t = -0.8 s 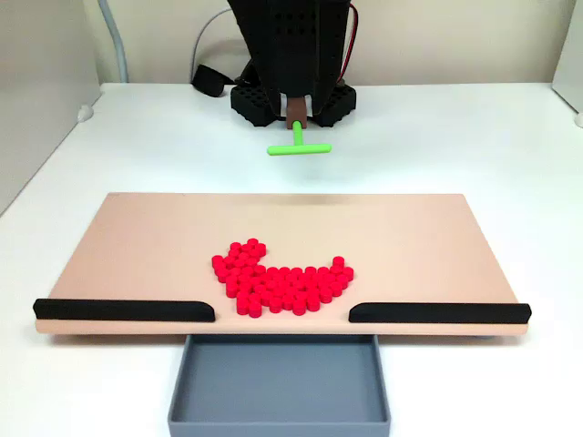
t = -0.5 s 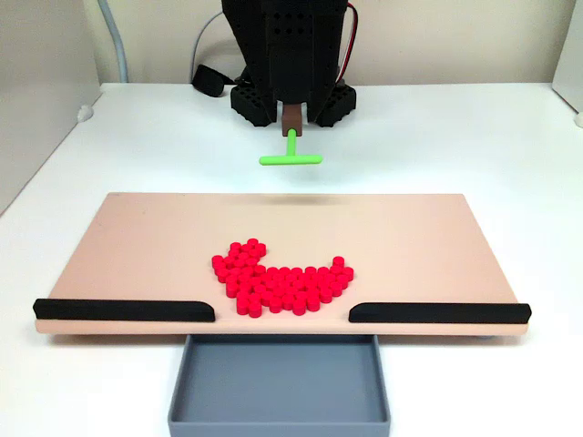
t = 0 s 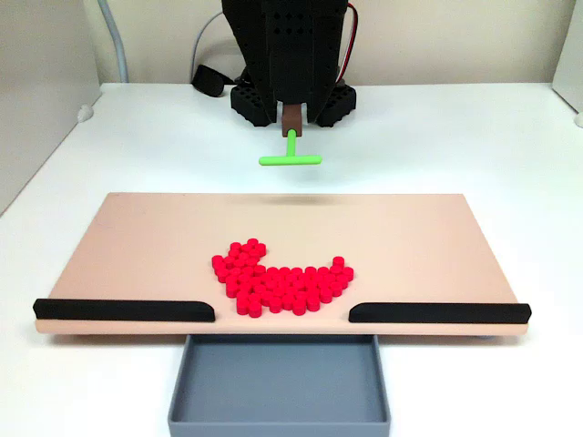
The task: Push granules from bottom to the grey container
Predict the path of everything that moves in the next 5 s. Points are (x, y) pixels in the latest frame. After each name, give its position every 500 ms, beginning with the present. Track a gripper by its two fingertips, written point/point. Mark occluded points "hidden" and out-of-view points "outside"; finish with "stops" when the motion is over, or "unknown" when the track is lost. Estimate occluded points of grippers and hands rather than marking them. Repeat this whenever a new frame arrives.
green T-shaped pusher with brown handle: (291, 137) (291, 136) (292, 135) (289, 135) (270, 134) (240, 150) (232, 176) (240, 195) (245, 207) (243, 216) (244, 229)
black robot gripper: (277, 122)/(307, 122) (277, 122)/(307, 122) (277, 121)/(307, 121) (274, 121)/(304, 121) (257, 121)/(287, 121) (228, 135)/(259, 135) (219, 160)/(250, 160) (228, 178)/(259, 178) (232, 190)/(264, 190) (230, 199)/(262, 200) (229, 211)/(263, 212)

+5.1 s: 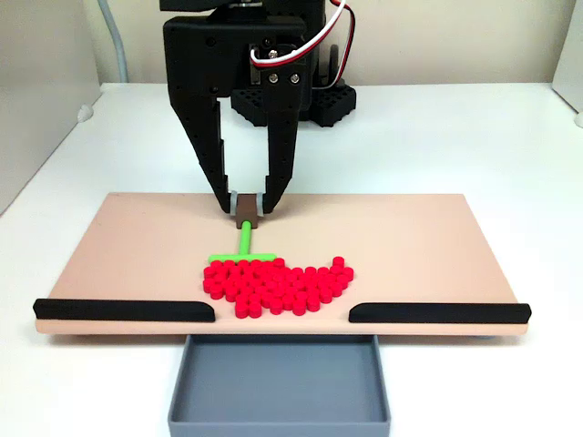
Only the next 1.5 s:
green T-shaped pusher with brown handle: (245, 231) (251, 217) (258, 155) (262, 118)
black robot gripper: (230, 214)/(263, 215) (235, 198)/(269, 198) (243, 141)/(276, 141) (248, 106)/(280, 106)

